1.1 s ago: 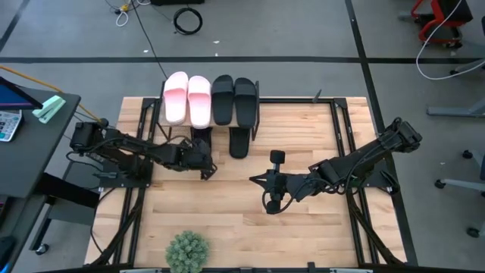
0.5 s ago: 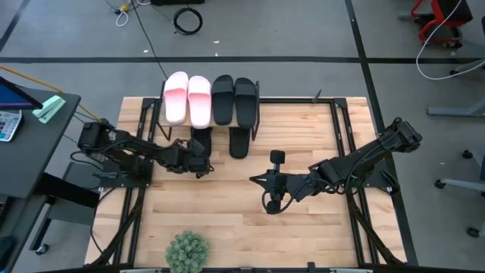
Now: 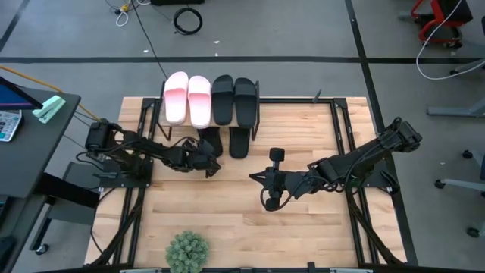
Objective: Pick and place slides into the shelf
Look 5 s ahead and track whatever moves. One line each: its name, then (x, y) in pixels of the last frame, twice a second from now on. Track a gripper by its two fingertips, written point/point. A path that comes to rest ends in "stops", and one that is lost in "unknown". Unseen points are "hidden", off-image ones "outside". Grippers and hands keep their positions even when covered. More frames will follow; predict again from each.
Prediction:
robot's left gripper: (209, 154)/(209, 154) (214, 159)/(214, 159) (215, 157)/(215, 157) (213, 151)/(213, 151) (220, 158)/(220, 158) (216, 146)/(217, 149) (173, 122)/(174, 124) (176, 148)/(176, 150) (185, 154)/(185, 155) (188, 153)/(188, 154) (187, 147)/(187, 148)
robot's right gripper: (249, 177)/(249, 176) (249, 177)/(249, 176) (249, 176)/(249, 176) (249, 177)/(249, 176) (249, 177)/(249, 176) (251, 174)/(251, 173) (290, 154)/(290, 153) (286, 165)/(286, 164) (302, 164)/(302, 163) (300, 168)/(300, 167) (304, 165)/(304, 164)

